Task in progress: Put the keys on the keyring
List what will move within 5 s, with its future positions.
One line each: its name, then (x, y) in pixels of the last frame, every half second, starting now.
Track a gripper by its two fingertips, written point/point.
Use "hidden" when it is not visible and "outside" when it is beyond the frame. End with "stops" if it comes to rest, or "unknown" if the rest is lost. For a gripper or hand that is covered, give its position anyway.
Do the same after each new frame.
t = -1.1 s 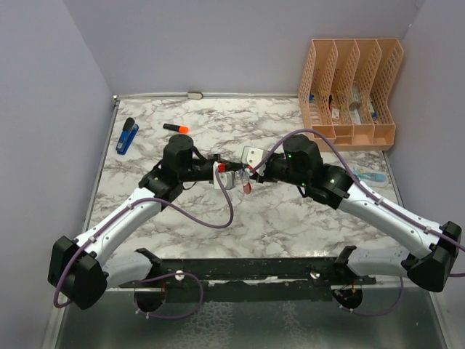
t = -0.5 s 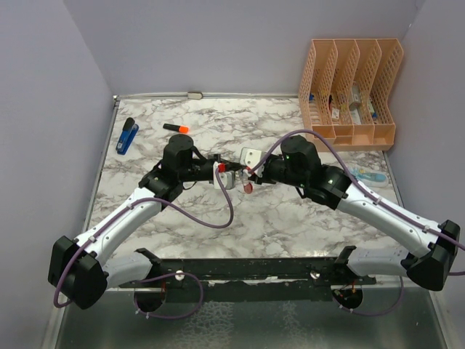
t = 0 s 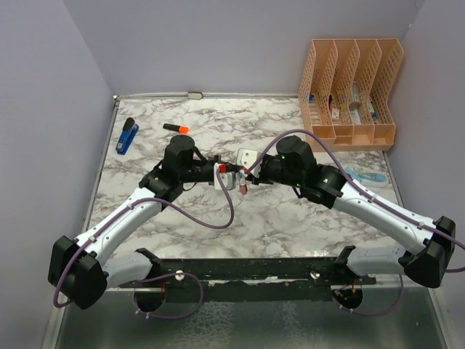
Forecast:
metal keyring with red handle: (243, 182) (243, 185) (244, 184) (246, 181) (247, 175) (248, 174) (248, 178) (245, 189) (245, 194) (244, 198) (243, 194)
blue-headed key: (240, 173) (240, 173) (244, 171) (248, 167) (251, 166) (255, 166) (258, 166) (254, 173) (251, 177) (246, 180) (247, 178)
robot's left gripper: (243, 168)/(243, 168) (244, 168)/(244, 169) (244, 164)/(244, 170) (244, 161)/(245, 168) (245, 156)/(246, 163) (241, 143)/(242, 150) (247, 142)/(249, 153) (252, 155)/(252, 167) (251, 171)/(251, 183) (250, 175)/(250, 181) (250, 174)/(250, 175)
robot's right gripper: (246, 170)/(247, 162) (244, 169)/(245, 166) (244, 169)/(245, 167) (250, 166)/(250, 165) (253, 168)/(254, 167) (263, 164)/(264, 162) (259, 167)/(260, 165) (256, 172)/(257, 171) (251, 179)/(252, 177) (249, 180)/(250, 178) (252, 176)/(253, 175)

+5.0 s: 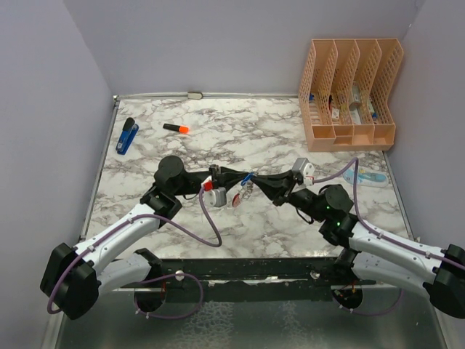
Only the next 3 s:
metal keyring with red handle: (243, 193) (242, 195) (244, 194) (240, 177) (256, 193) (262, 208) (255, 202)
blue-headed key: (247, 178) (246, 179) (243, 180) (238, 166) (249, 182) (247, 195) (243, 186)
robot's left gripper: (250, 174)/(250, 175) (249, 171)/(249, 172) (245, 164)/(245, 169) (213, 121)/(217, 127) (203, 119)/(208, 124) (203, 125)/(207, 130) (200, 128)/(205, 134)
robot's right gripper: (252, 177)/(253, 176) (251, 177)/(252, 176) (251, 177)/(252, 176) (245, 166)/(246, 165) (260, 182)/(261, 182) (250, 190)/(251, 189) (241, 164)/(253, 158)

